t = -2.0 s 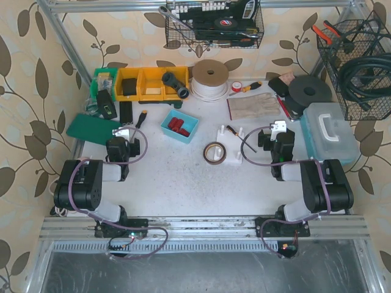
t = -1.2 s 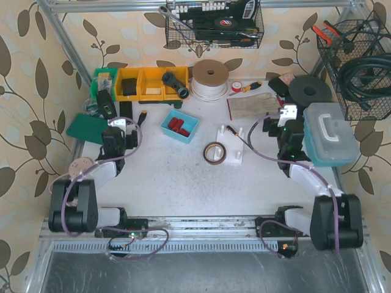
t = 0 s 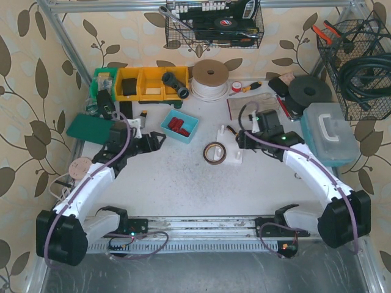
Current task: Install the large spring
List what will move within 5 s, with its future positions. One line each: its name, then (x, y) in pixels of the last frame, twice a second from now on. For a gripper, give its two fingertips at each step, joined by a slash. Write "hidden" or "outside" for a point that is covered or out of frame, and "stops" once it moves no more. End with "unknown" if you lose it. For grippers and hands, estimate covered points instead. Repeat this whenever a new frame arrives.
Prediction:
brown tape roll: (214, 153) (214, 153) (214, 153) (215, 153) (215, 153) (215, 144) (224, 128) (255, 121) (272, 123) (270, 126) (272, 135)
robot's left gripper: (151, 139)/(164, 136) (158, 147)/(172, 147) (157, 144)/(171, 144) (155, 143)/(170, 144) (156, 143)/(170, 144) (157, 145)/(172, 146) (157, 143)/(173, 145) (155, 142)/(171, 143) stops
robot's right gripper: (237, 138)/(252, 139) (225, 152)/(234, 149) (223, 137)/(230, 134) (220, 146)/(227, 143) (221, 150)/(225, 148) (222, 142)/(224, 141) (230, 127)/(233, 126) (266, 121)/(269, 121) (282, 123)/(285, 123) (278, 126)/(282, 127) (275, 127)/(283, 128)

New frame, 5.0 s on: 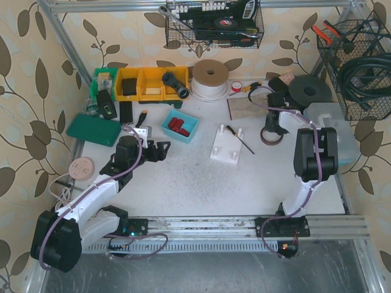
file with black and yellow handle: (240, 139) (240, 139) (240, 139) (240, 139) (240, 139) (241, 139) (241, 134) (256, 122) (262, 127) (258, 119) (258, 122)
robot's right gripper: (275, 128)/(283, 129) (252, 120)/(258, 119) (234, 120)/(239, 117) (228, 130)/(233, 126) (228, 131)/(232, 127) (229, 131)/(232, 129) (229, 126)/(232, 124) (245, 109)/(248, 108) (262, 114)/(265, 114) (258, 107)/(262, 108) (257, 110)/(268, 112)

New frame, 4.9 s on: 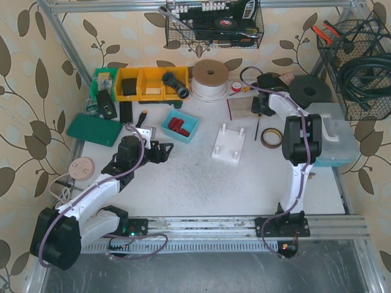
robot's left gripper: (158, 142)/(172, 145) (153, 138)/(166, 138) (160, 120)/(172, 121) (171, 118)/(179, 120) (174, 119)/(182, 122) (175, 119)/(182, 123) (177, 120)/(184, 123) (176, 125)/(182, 128) (177, 126)/(183, 129) (178, 126)/(183, 128) (178, 122)/(182, 125)
robot's right gripper: (257, 110)/(267, 112) (244, 121)/(264, 125) (230, 141)/(252, 140) (228, 141)/(250, 140) stops

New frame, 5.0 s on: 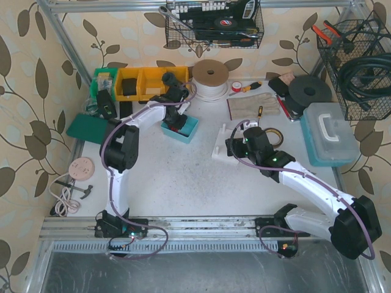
large red spring: (178, 125) (182, 127) (186, 128) (187, 129) (186, 129) hidden hidden hidden (199, 136) (206, 140) (208, 141)
robot's left gripper: (178, 123)/(183, 126) (179, 115)/(179, 116) (179, 111)/(184, 113) (182, 126)/(188, 128) (182, 125)/(189, 128) (176, 127)/(183, 129) (177, 126)/(183, 128) (177, 115)/(183, 118) (198, 134)/(202, 140) (205, 136)/(208, 144) (205, 137)/(207, 145)
robot's right gripper: (227, 141)/(248, 140) (226, 137)/(247, 135) (225, 132)/(247, 130) (226, 136)/(248, 133) (226, 135)/(248, 132) (226, 135)/(248, 133) (227, 136)/(248, 133) (227, 136)/(248, 134) (219, 128)/(232, 126) (202, 140)/(211, 138) (203, 141)/(205, 141)

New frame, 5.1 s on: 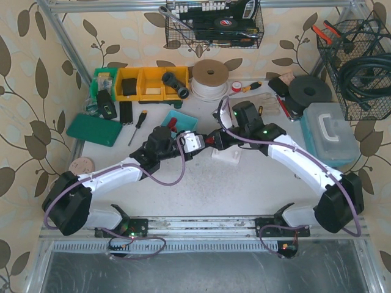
large red spring: (208, 141) hidden hidden hidden (239, 132) hidden hidden hidden hidden hidden hidden
robot's left gripper: (205, 135)/(208, 145) (176, 128)/(191, 140) (153, 134)/(174, 141) (157, 133)/(177, 139) (157, 133)/(176, 140) (159, 120)/(174, 124) (169, 114)/(179, 118) (169, 120)/(178, 123) (171, 122)/(180, 125) (171, 124)/(180, 128) (175, 124)/(180, 126)
robot's right gripper: (204, 141)/(207, 140) (228, 130)/(233, 129) (240, 124)/(245, 123) (240, 128)/(244, 127) (235, 130)/(244, 129) (235, 125)/(252, 123) (232, 131)/(253, 130) stops

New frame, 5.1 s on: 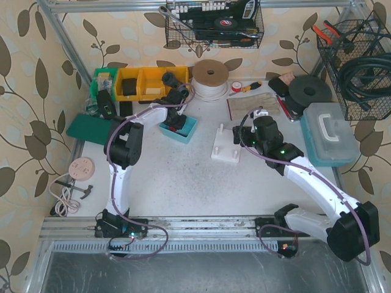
large red spring: hidden hidden hidden (188, 116) (202, 133) (207, 136) (212, 134) (221, 130) hidden hidden hidden
robot's left gripper: (175, 123)/(180, 125) (174, 119)/(180, 121) (176, 119)/(181, 121) (188, 111)/(192, 116) (206, 132)/(208, 139) (207, 133)/(209, 140) (206, 129)/(209, 140) (184, 125)/(195, 140) (164, 131)/(179, 143) stops
robot's right gripper: (234, 129)/(255, 129) (234, 128)/(256, 129) (234, 129)/(255, 129) (228, 124)/(247, 122) (210, 132)/(220, 130) (199, 138)/(207, 135) (202, 136)/(206, 135) (227, 130)/(233, 129) (226, 123)/(232, 122) (221, 122)/(226, 121) (220, 124)/(225, 122)

